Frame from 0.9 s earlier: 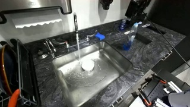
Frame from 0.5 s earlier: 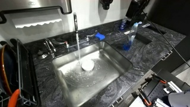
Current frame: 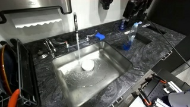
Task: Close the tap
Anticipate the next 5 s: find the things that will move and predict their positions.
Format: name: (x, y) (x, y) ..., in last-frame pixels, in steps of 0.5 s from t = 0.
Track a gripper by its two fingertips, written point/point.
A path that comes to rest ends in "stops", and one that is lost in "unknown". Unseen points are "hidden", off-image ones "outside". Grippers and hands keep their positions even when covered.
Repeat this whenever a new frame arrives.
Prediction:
black two-finger robot gripper: (125, 26)/(139, 25) (114, 31)/(129, 31) (106, 27)/(120, 31) (105, 26)/(119, 31) (106, 31)/(117, 37) (106, 33)/(108, 41) (103, 29)/(102, 36) (102, 27)/(103, 33) (101, 27)/(104, 32) (99, 29)/(103, 34) (98, 31)/(102, 36)

